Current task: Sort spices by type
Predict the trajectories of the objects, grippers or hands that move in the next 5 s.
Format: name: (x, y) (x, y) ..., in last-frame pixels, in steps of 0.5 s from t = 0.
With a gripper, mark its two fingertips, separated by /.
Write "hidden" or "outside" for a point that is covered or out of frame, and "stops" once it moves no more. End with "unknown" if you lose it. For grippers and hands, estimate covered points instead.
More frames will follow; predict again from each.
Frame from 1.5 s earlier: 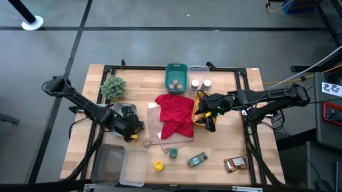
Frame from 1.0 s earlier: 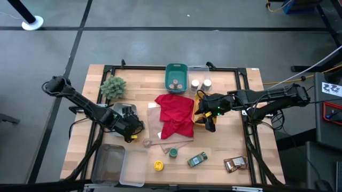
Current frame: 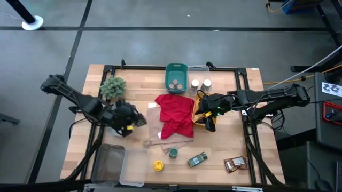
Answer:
black spice container: (139, 121) (133, 118) (127, 115) hidden hidden hidden hidden hidden hidden hidden hidden
robot's left gripper: (137, 115)/(138, 119) (115, 104)/(118, 107) (117, 106)/(121, 109) (116, 107)/(120, 110) (118, 112)/(122, 114) (119, 114)/(123, 116) (118, 115)/(122, 118) (116, 115)/(122, 119) (115, 116)/(121, 121) (132, 118)/(137, 123) (148, 133)/(150, 140)

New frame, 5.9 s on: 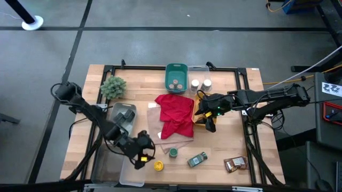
robot's left gripper: (155, 150)/(155, 158) (155, 159)/(154, 168) (152, 163)/(150, 172) (153, 161)/(152, 170) (153, 161)/(153, 169) (150, 160)/(150, 170) (151, 159)/(152, 168) (154, 161)/(154, 170) (157, 160)/(157, 169) (159, 159)/(159, 168) (160, 157)/(160, 166)
robot's right gripper: (195, 123)/(195, 115) (195, 123)/(195, 115) (195, 123)/(195, 115) (195, 123)/(195, 115) (195, 123)/(195, 115) (195, 123)/(195, 115) (195, 123)/(195, 115) (194, 123)/(194, 115) (194, 130)/(193, 122) (192, 143)/(190, 135) (191, 144)/(189, 136)

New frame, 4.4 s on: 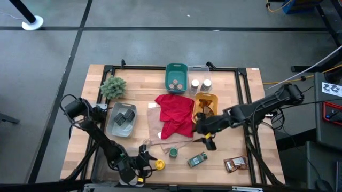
yellow-lidded spice jar: (160, 164) (161, 161) (162, 160) (163, 160) (163, 159) (164, 157) (165, 156) stops
robot's left gripper: (158, 160)/(158, 169) (159, 157)/(160, 166) (161, 155)/(161, 164) (162, 155)/(162, 165) (162, 155)/(162, 165) (163, 153)/(164, 163) (164, 152)/(165, 162) (165, 150)/(165, 163) (166, 148)/(167, 161) stops

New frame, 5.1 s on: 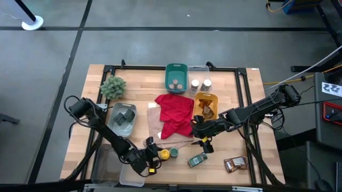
yellow-lidded spice jar: (165, 154) (165, 155) (159, 158) (134, 157) (121, 155) (121, 153) (120, 152) (121, 154) (118, 155) stops
robot's left gripper: (166, 151)/(166, 159) (165, 153)/(166, 160) (159, 156)/(159, 163) (135, 155)/(135, 162) (122, 153)/(122, 160) (117, 148)/(119, 153) (118, 149)/(120, 155) (119, 153)/(122, 160) (117, 154)/(120, 162) (113, 157)/(115, 166) (108, 157)/(110, 166)

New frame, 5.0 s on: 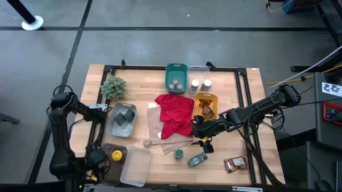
robot's left gripper: (108, 157)/(110, 166) (121, 150)/(124, 160) (134, 142)/(138, 152) (145, 137)/(150, 146) (158, 136)/(163, 144) (160, 136)/(165, 145) (160, 138)/(164, 147) (162, 139)/(166, 148) stops
robot's right gripper: (191, 144)/(189, 136) (191, 144)/(189, 136) (191, 145)/(189, 136) (190, 145)/(188, 136) (198, 156)/(194, 148) (197, 159)/(195, 149) (190, 155)/(189, 146) (184, 156)/(184, 148) stops

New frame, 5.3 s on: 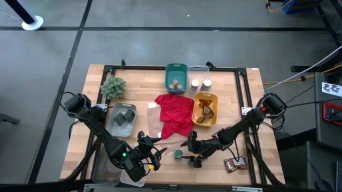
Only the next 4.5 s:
green-lidded spice jar: (178, 154) (178, 154) (178, 153) (175, 155) (164, 159) (150, 156) (146, 153) stops
robot's left gripper: (163, 138)/(168, 147) (163, 138)/(168, 147) (163, 138)/(167, 147) (163, 138)/(167, 147) (159, 135)/(164, 144) (152, 135)/(156, 145) (150, 137)/(154, 147) (150, 136)/(154, 147) (150, 136)/(154, 147) (149, 139)/(153, 149)
robot's right gripper: (181, 157)/(180, 146) (179, 159)/(178, 147) (176, 157)/(175, 147) (176, 159)/(174, 150) (166, 164)/(164, 155) (149, 161)/(147, 151) (145, 157)/(143, 148) (147, 158)/(145, 150) (147, 159)/(144, 149) (152, 157)/(148, 146)

